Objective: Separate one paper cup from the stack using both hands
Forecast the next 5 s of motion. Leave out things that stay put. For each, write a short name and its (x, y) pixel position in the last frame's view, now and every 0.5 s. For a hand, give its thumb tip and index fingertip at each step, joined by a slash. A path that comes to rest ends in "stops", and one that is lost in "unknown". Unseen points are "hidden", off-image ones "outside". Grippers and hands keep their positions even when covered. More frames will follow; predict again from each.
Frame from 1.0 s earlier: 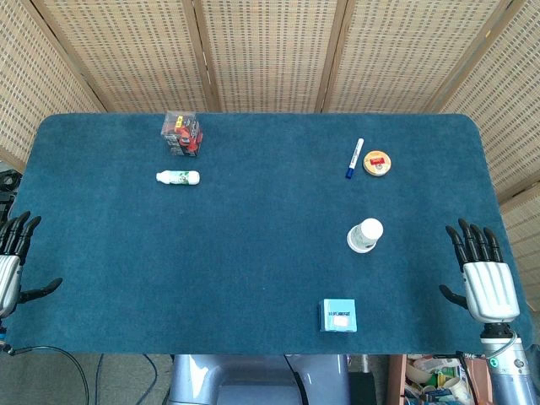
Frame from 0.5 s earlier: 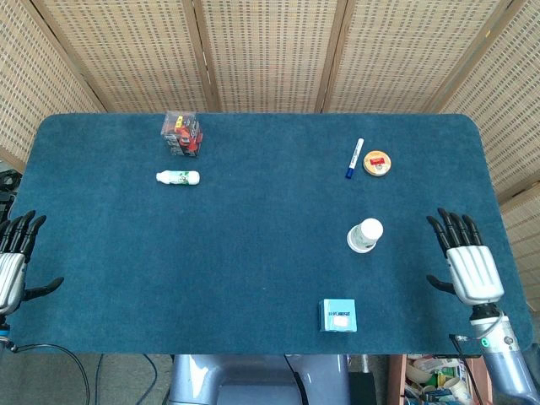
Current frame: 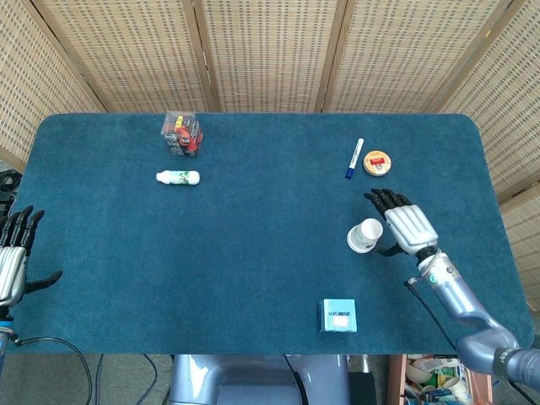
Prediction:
stack of white paper cups: (364, 235) (364, 235) (359, 235) (327, 224) (287, 214) (278, 212) (273, 215) (270, 218) (271, 218) (273, 217) (278, 215)
white paper cup with green print: (364, 237) (363, 237) (357, 236) (325, 225) (284, 215) (275, 213) (270, 215) stops
left robot hand: (61, 273)/(43, 212) (62, 272)/(44, 211) (62, 271)/(46, 210) (109, 233)/(105, 174) (178, 224)/(186, 171) (210, 226)/(220, 194) (232, 223)/(240, 202) (243, 219)/(249, 203) (246, 216)/(251, 204) stops
right robot hand: (379, 251)/(365, 195) (364, 248)/(354, 210) (358, 245)/(355, 219) (327, 231)/(330, 206) (289, 218)/(292, 196) (280, 214)/(284, 194) (275, 216)/(279, 196) (272, 218)/(277, 199) (273, 219)/(278, 199) (276, 219)/(280, 200) (280, 217)/(284, 198)

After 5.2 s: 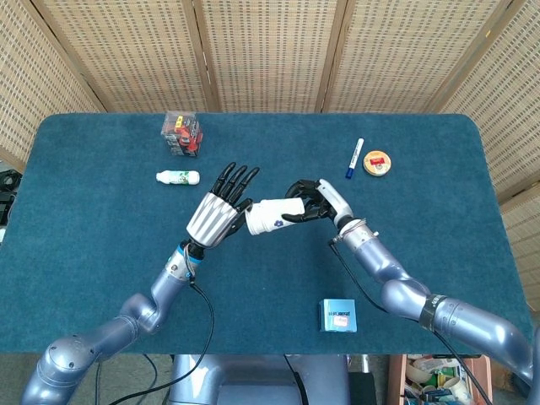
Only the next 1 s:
stack of white paper cups: (281, 213) (310, 205) (336, 210)
white paper cup with green print: (267, 217) (221, 209) (168, 206)
left robot hand: (246, 213)/(251, 203) (208, 205)/(213, 194) (157, 199)/(163, 186)
right robot hand: (282, 216)/(286, 197) (308, 208)/(314, 188) (334, 218)/(336, 195)

